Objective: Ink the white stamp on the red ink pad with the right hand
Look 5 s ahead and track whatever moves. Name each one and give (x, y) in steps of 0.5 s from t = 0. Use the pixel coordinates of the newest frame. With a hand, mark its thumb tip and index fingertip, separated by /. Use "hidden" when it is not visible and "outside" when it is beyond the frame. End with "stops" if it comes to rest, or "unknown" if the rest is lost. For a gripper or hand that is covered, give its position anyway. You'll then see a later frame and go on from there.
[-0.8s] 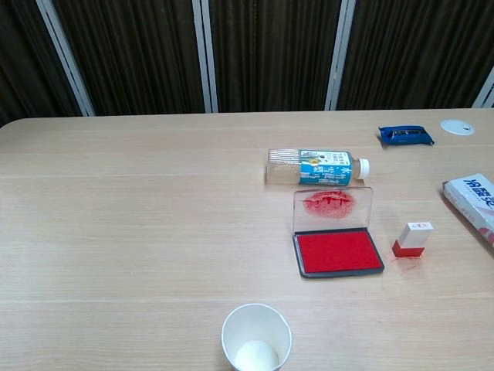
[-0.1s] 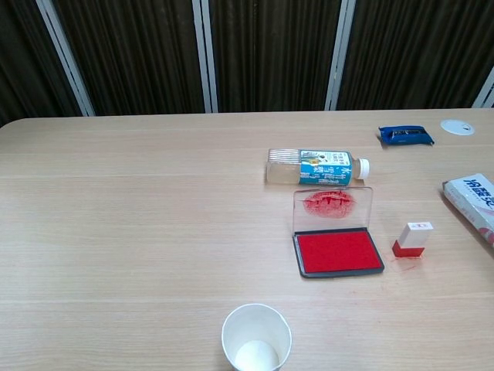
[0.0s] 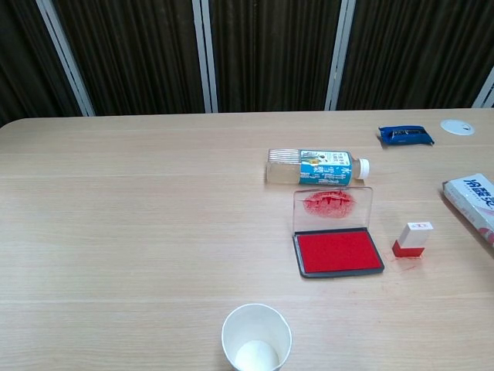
white stamp with red base: (413, 240) (413, 240) (413, 240) (413, 240) (413, 241) (399, 223) (359, 211) (350, 230) (344, 243) (348, 244) (374, 219)
red ink pad with clear lid: (336, 233) (336, 233) (336, 233) (336, 233) (336, 233) (336, 233) (336, 233) (336, 233) (338, 233) (343, 234) (346, 234)
grey robot hand: outside outside (421, 239)/(401, 206) (408, 242)/(394, 219) (410, 239)/(403, 224) (397, 219)/(393, 207) (357, 206)/(352, 196) (345, 227)/(340, 216) (339, 242)/(333, 230) (342, 245)/(336, 234) (368, 218)/(363, 207)

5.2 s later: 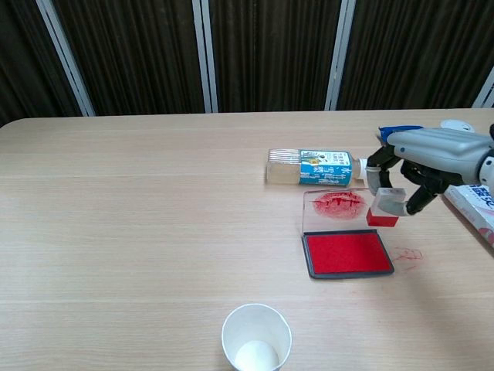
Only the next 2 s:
white stamp with red base: (386, 207) (425, 227) (429, 237) (429, 240) (430, 241)
grey robot hand: (380, 205)/(375, 194) (419, 225)/(415, 215) (423, 234)/(418, 224) (429, 248)/(417, 223) (447, 209)/(425, 163)

